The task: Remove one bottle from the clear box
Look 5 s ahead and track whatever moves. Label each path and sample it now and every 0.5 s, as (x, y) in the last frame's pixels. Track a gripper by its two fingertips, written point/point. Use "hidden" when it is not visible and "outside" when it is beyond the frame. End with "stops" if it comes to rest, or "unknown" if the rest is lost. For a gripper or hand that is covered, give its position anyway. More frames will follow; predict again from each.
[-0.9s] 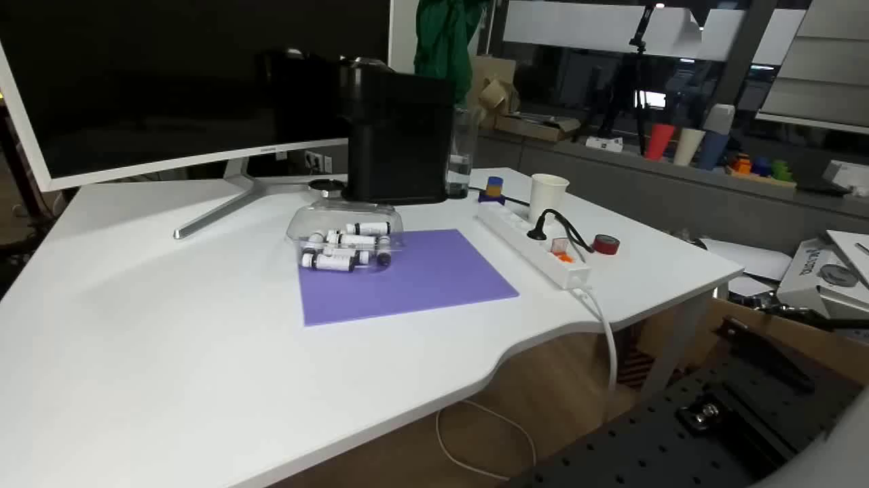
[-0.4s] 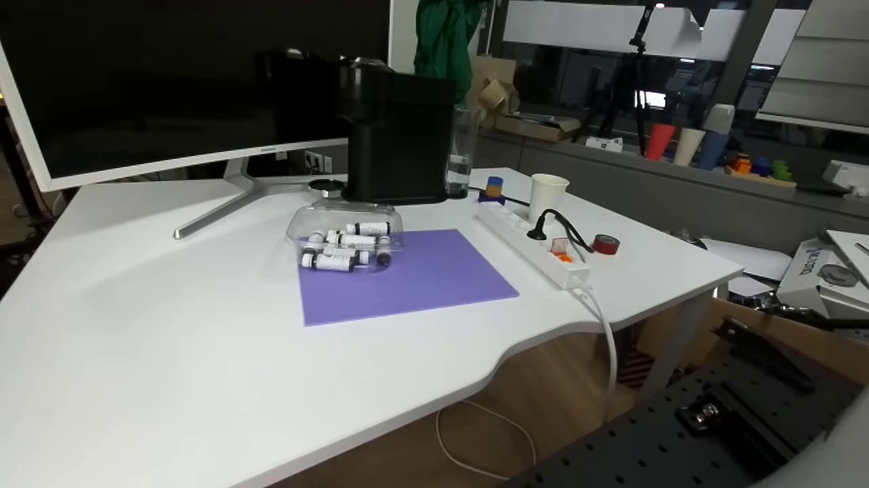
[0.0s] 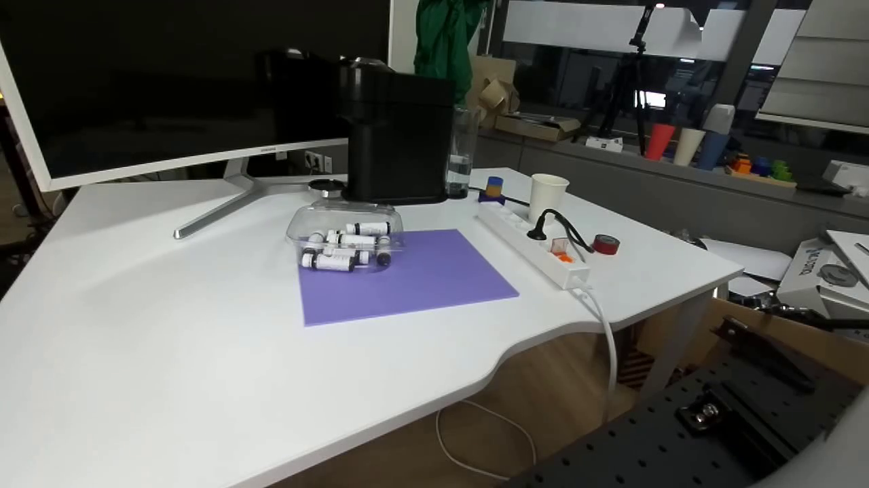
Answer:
gripper: outside outside (421, 41)/(363, 47) (433, 75)/(385, 89) (405, 89)/(361, 101) (401, 160)/(371, 169) (409, 204)/(385, 216) (385, 201)/(355, 216) (384, 196)/(352, 214) (378, 216)/(347, 232) (368, 227)/(338, 242)

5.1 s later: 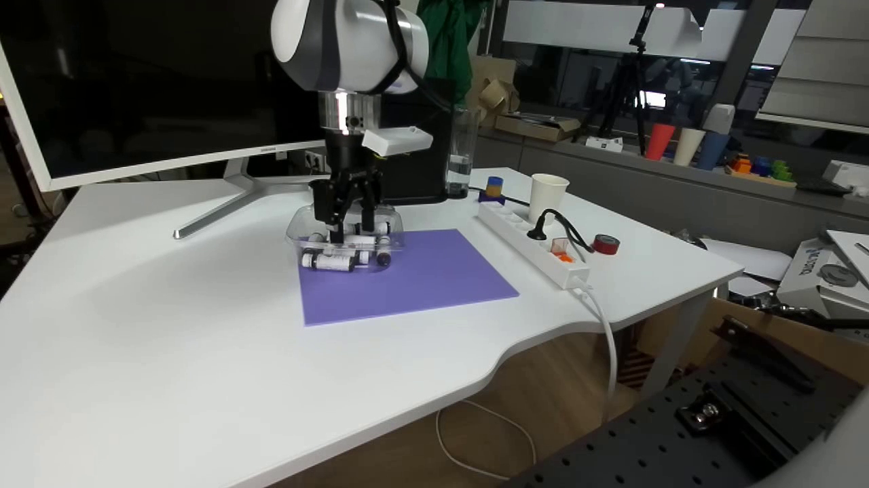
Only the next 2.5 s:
small dark bottle with white label and cap: (352, 240) (353, 241) (356, 223) (394, 201) (445, 206) (463, 240)
gripper: (367, 229)/(339, 243) (359, 239)/(348, 245) (358, 228)/(349, 232) (391, 190)/(381, 193) (451, 202)/(441, 205) (469, 243)/(459, 247)

